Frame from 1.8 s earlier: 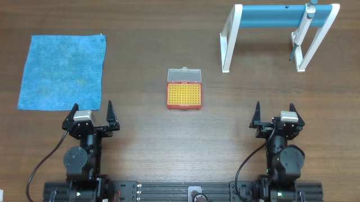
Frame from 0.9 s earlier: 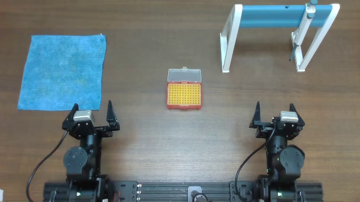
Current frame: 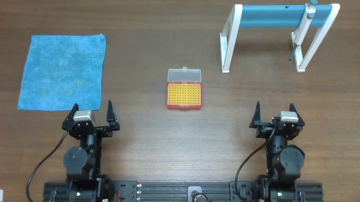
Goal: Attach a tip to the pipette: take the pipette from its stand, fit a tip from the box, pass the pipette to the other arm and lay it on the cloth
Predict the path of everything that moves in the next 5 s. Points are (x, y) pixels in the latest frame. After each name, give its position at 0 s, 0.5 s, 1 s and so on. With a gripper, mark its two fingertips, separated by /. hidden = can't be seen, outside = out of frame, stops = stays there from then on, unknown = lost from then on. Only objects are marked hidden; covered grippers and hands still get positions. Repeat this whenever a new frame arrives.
white and blue pipette: (303, 27) (303, 27) (303, 27) (303, 27) (303, 27) (304, 27) (305, 27) (307, 28) (244, 40) (180, 59) (182, 66)
right gripper: (258, 102)/(291, 103) (258, 102)/(291, 103) (258, 98)/(290, 101) (292, 52)/(322, 53) (295, 37)/(322, 39) (293, 34)/(315, 38) (295, 33)/(310, 37) (296, 32)/(306, 36) (235, 49)/(242, 49) (172, 70)/(177, 66) (174, 76)/(179, 73)

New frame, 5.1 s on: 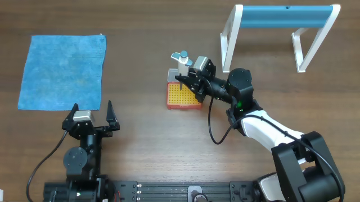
white and blue pipette: (183, 67) (183, 70) (182, 70) (182, 70) (182, 70) (182, 71) (182, 71) (181, 72) (181, 72) (180, 64) (178, 50)
yellow pipette tip: (183, 94) (183, 94) (183, 94) (183, 94) (183, 94) (183, 94) (183, 94) (183, 94) (183, 94) (180, 93) (173, 92)
right gripper: (175, 77)/(179, 74) (176, 80)/(180, 76) (176, 80)/(180, 76) (175, 80)/(180, 77) (175, 79)/(180, 76) (175, 81)/(180, 77) (176, 81)/(180, 77) (175, 81)/(179, 78) (175, 81)/(179, 78) (172, 75)/(177, 71) (168, 64)/(173, 60)

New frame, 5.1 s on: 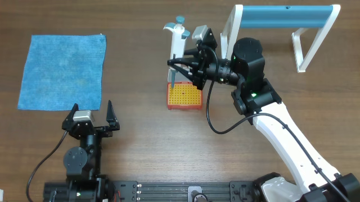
white and blue pipette: (177, 48) (173, 67) (174, 71) (172, 72) (171, 73) (167, 72) (116, 84) (74, 74) (76, 65) (82, 62) (89, 62)
yellow pipette tip: (172, 92) (173, 117) (175, 122) (173, 125) (172, 128) (169, 126) (122, 135) (82, 131) hidden hidden (81, 98)
left gripper: (76, 104)/(110, 100) (112, 105)/(126, 104) (146, 63)/(152, 71) (173, 58)/(181, 81) (178, 63)/(181, 67) (174, 62)/(177, 66) (116, 67)/(123, 69) (71, 59)/(81, 59) (73, 54)/(83, 56) (79, 52)/(89, 53) (80, 52)/(96, 54)
right gripper: (168, 62)/(172, 57) (166, 84)/(169, 79) (167, 87)/(170, 81) (165, 88)/(169, 82) (164, 90)/(168, 84) (169, 88)/(175, 72) (215, 72)/(233, 71) (256, 75)/(290, 69) (244, 94)/(275, 89) (232, 99)/(260, 95) (227, 101)/(255, 97)

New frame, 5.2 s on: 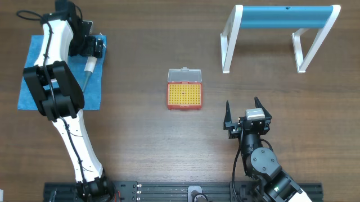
left gripper: (79, 52)/(99, 55) (35, 20)/(64, 22) (0, 45)/(32, 43) (0, 80)/(32, 79) (6, 81)/(58, 86) (33, 85)/(89, 93) (73, 97)/(112, 100) (88, 101)/(122, 103) stops
right gripper: (227, 100)/(256, 97) (235, 95)/(267, 94) (222, 110)/(250, 101) (250, 114)/(279, 113) (265, 113)/(296, 116) (265, 113)/(296, 116) (265, 113)/(296, 116) (265, 113)/(296, 116) (271, 113)/(302, 119) (270, 111)/(301, 117) (254, 106)/(286, 109)

